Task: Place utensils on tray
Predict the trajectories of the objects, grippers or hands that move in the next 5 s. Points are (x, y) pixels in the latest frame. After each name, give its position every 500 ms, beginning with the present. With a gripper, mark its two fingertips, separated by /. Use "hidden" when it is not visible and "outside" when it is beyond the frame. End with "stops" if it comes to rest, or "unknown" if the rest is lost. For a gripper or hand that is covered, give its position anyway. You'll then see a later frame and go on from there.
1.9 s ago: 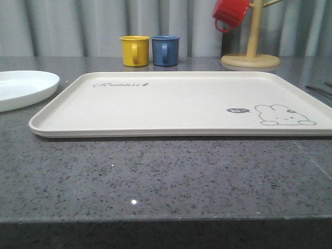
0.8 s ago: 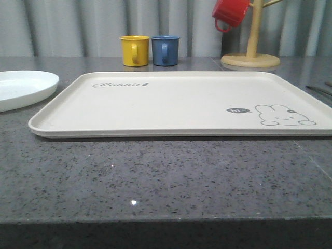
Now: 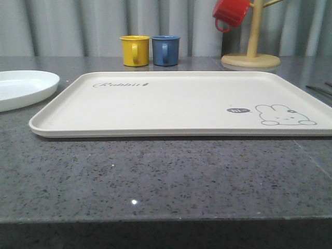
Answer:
white round plate: (5, 90) (5, 90) (5, 90) (5, 90) (7, 90) (36, 64) (96, 64) (128, 88) (129, 100) stops
robot's left gripper: outside outside outside outside outside outside (63, 39)/(63, 39) (93, 71)/(94, 70) (82, 74)/(100, 70) outside outside

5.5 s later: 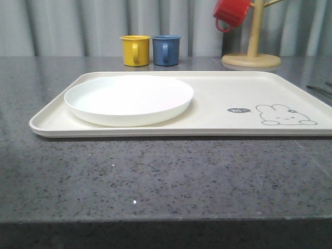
metal fork: (323, 92) (323, 92) (323, 92) (323, 92) (313, 91) (264, 93) (215, 95) (219, 100) stops
robot's right gripper: outside outside outside outside outside (243, 60)/(247, 60) (214, 86)/(218, 87) (209, 87)/(227, 91) (268, 24)/(289, 24) outside outside

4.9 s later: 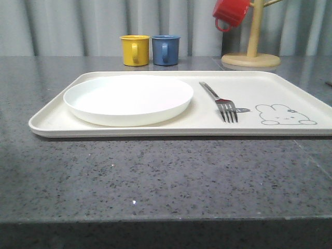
pair of metal chopsticks: (329, 84) (329, 84) (330, 83) (293, 79) (262, 92) (253, 100) (251, 103) stops
robot's right gripper: outside outside outside (325, 79)/outside (263, 94)/(273, 97) (254, 91)/(276, 98) outside outside outside outside outside

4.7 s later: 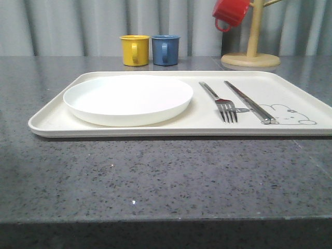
metal spoon: hidden (302, 73) (293, 98) (291, 103) stops
robot's right gripper: outside (299, 66)/(303, 67) (281, 91)/(294, 94) (280, 43)/(300, 45) outside outside outside outside stops

